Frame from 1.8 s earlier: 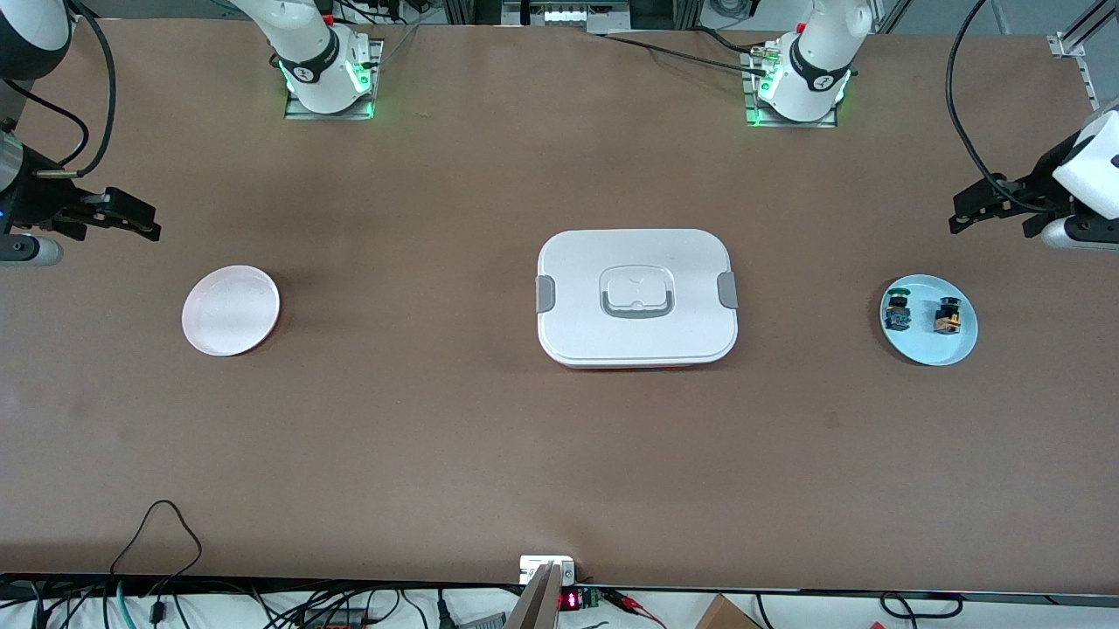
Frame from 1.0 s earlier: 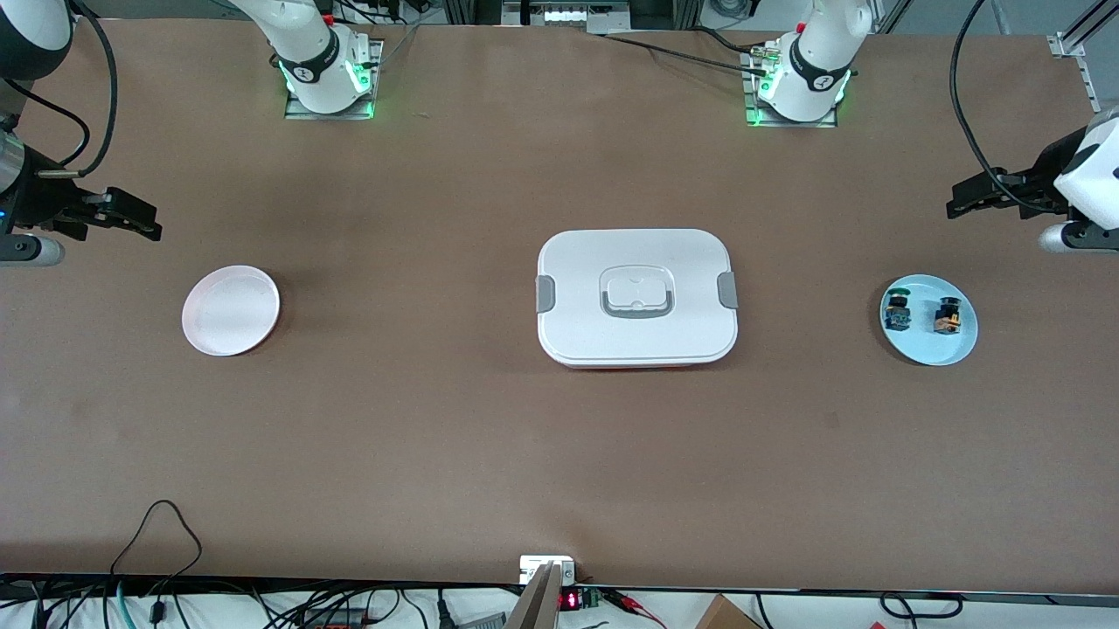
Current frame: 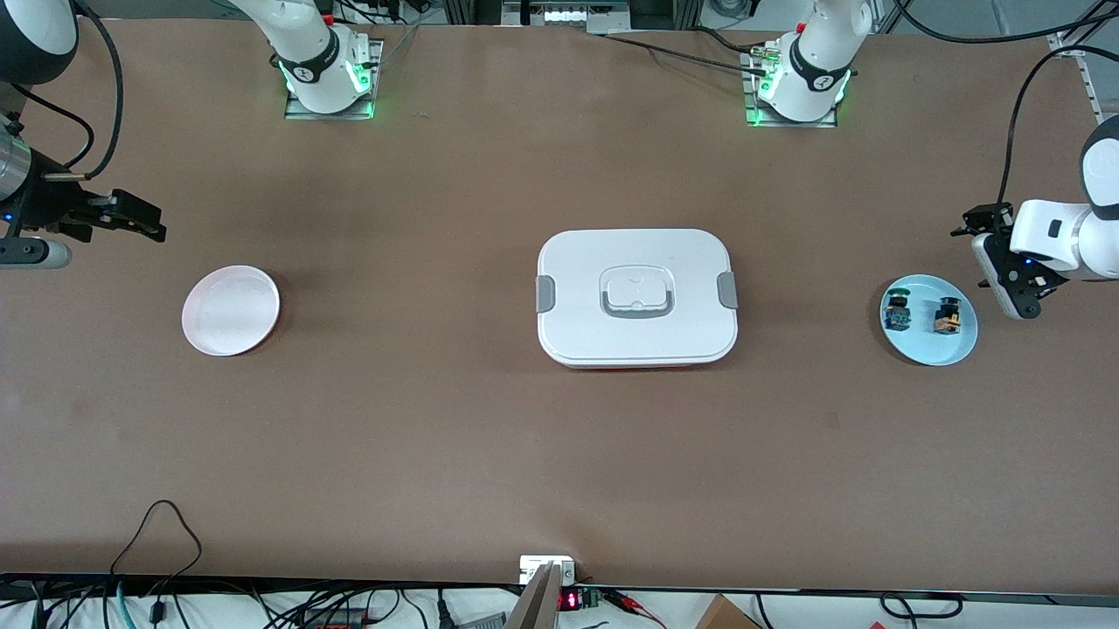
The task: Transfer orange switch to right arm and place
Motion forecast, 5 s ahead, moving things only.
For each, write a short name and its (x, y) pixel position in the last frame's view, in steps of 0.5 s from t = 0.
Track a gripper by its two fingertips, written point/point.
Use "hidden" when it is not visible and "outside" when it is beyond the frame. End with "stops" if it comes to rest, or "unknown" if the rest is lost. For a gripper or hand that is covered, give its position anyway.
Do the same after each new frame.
orange switch: (948, 316) (948, 316) (948, 316) (948, 316) (948, 316) (947, 318) (946, 321) (947, 317) (909, 304) (758, 282) (607, 260)
robot's left gripper: (954, 235)/(979, 283) (950, 262)/(959, 310) (960, 289)/(955, 333) (961, 296)/(957, 338) (954, 300)/(951, 342) (951, 304)/(948, 344) (948, 312)/(946, 343) (956, 304)/(954, 337) (920, 284)/(914, 323) (793, 240)/(781, 291) (608, 228)/(596, 282)
robot's right gripper: (83, 232)/(152, 233) (87, 234)/(155, 235) (86, 234)/(154, 235) (86, 234)/(154, 235) (86, 234)/(154, 235) (84, 234)/(153, 235) (85, 234)/(153, 235) (85, 234)/(153, 235) (85, 234)/(154, 235) (93, 238)/(159, 239) (154, 232)/(207, 227)

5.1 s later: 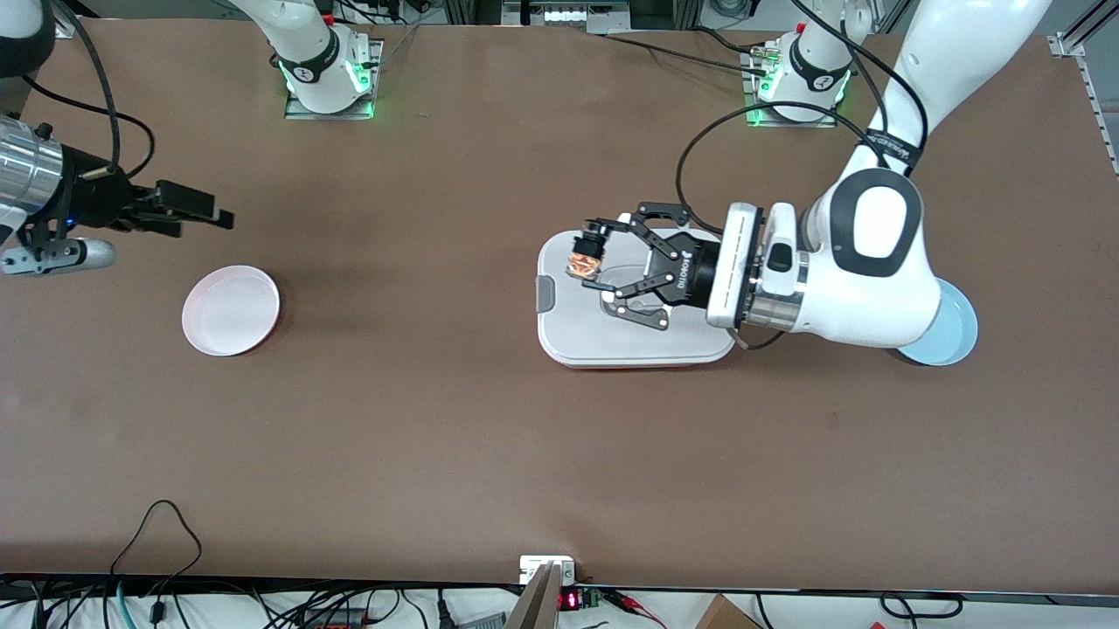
orange switch: (586, 257) (546, 245) (506, 233) (466, 222) (452, 220) stops
robot's left gripper: (595, 225)/(583, 279) (571, 224)/(562, 280) (541, 214)/(532, 271) (470, 190)/(465, 247) (443, 188)/(441, 244) stops
robot's right gripper: (173, 228)/(222, 221) (270, 211)/(293, 197) (332, 218)/(341, 206) (368, 216)/(352, 215) (406, 216)/(387, 218) (424, 209)/(402, 216) (452, 206)/(433, 212) (452, 220)/(434, 229) (453, 209)/(435, 216) (457, 208)/(441, 214) (460, 206)/(452, 207)

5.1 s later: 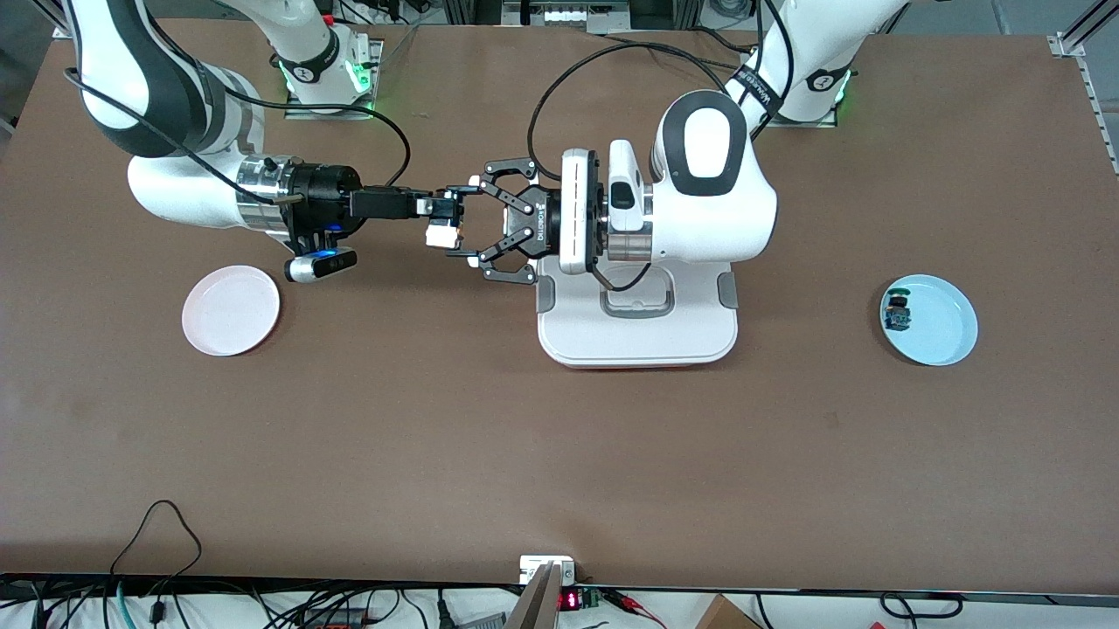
orange switch: (444, 222) (444, 222) (443, 223) (400, 219) (356, 201) (312, 199) (240, 239) (208, 273) (208, 290) (217, 296) (226, 301)
robot's left gripper: (445, 192)/(444, 249) (452, 188)/(451, 259) (556, 232)/(552, 312) (818, 336)/(816, 410) (952, 381)/(974, 453) (1048, 367)/(1091, 436) (1105, 333)/outside (984, 216)/(1071, 258) (979, 218)/(1054, 227) (946, 229)/(1015, 222) (948, 234)/(1017, 227)
robot's right gripper: (460, 205)/(452, 207) (459, 205)/(451, 207) (457, 206)/(450, 207) (412, 203)/(405, 204) (354, 188)/(358, 182) (302, 188)/(313, 179) (215, 233)/(230, 217) (172, 279)/(186, 261) (176, 300)/(185, 281) (191, 315)/(198, 297) (207, 318)/(212, 300)

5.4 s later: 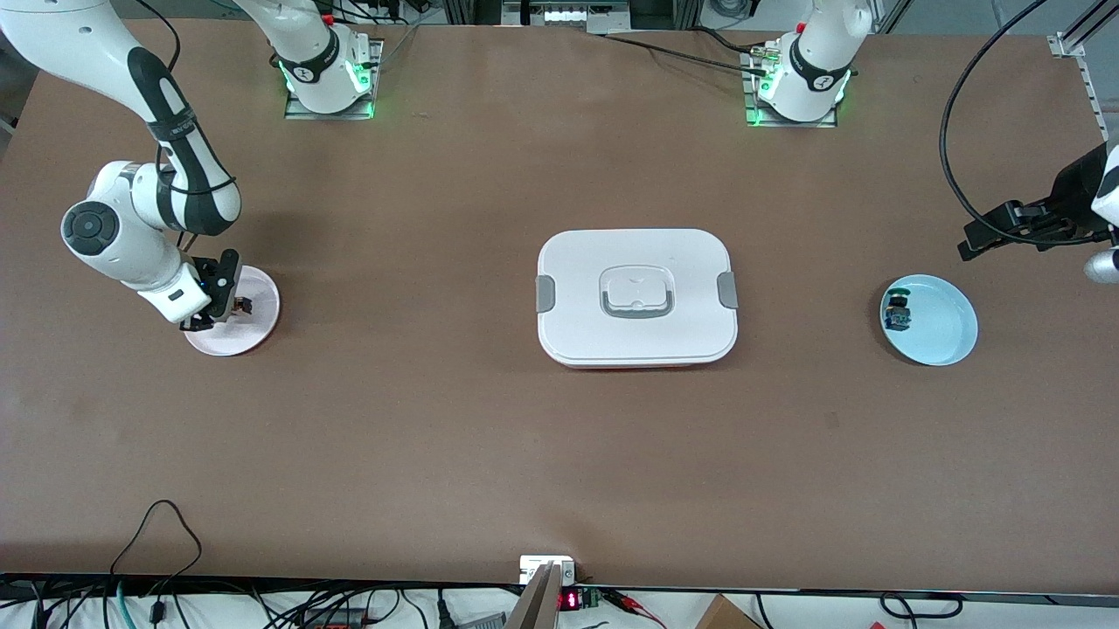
robot's right gripper: (212, 317)/(217, 300) (211, 321)/(218, 296) (194, 336)/(212, 293) (172, 325)/(207, 284) (187, 301)/(237, 281) (166, 246)/(226, 239) (83, 227)/(152, 233) (87, 239)/(154, 244) (92, 224)/(157, 229) (91, 220)/(157, 224) (75, 222)/(144, 226)

